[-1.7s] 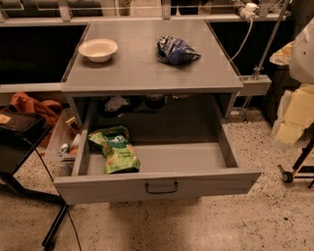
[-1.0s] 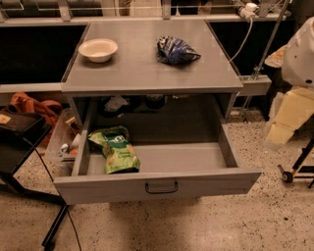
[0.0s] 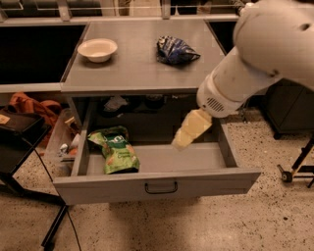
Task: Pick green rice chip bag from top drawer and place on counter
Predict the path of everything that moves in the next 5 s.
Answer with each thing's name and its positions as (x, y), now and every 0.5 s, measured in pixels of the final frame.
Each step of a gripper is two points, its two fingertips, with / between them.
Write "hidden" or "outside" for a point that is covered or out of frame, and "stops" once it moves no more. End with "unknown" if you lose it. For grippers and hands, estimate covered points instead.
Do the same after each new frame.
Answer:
green rice chip bag: (116, 150) (116, 150) (116, 150) (116, 150) (116, 150) (116, 150) (116, 150) (116, 151) (115, 151) (117, 150) (126, 145)
robot gripper with yellow fingers: (177, 147)/(203, 85) (159, 146)/(186, 91) (141, 145)/(170, 96) (126, 145)/(155, 102) (114, 146)/(144, 109) (100, 152)/(130, 120) (86, 158)/(117, 128) (86, 161)/(118, 134) (97, 159)/(118, 141) (110, 155)/(119, 146) (122, 150)/(130, 142)

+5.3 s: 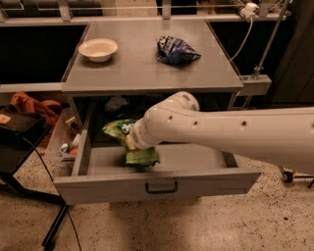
green rice chip bag: (132, 142) (153, 125) (167, 100) (171, 69) (158, 53) (146, 48) (144, 54) (141, 60) stops
robot gripper with yellow fingers: (130, 148)/(137, 139) (151, 132)/(158, 123) (164, 108)/(171, 99) (168, 78)/(176, 69) (156, 62)/(163, 53) (145, 56)/(152, 48) (143, 62)/(150, 54) (138, 72)/(149, 55) (134, 86)/(153, 43) (143, 88)/(158, 39) (146, 88)/(160, 38)

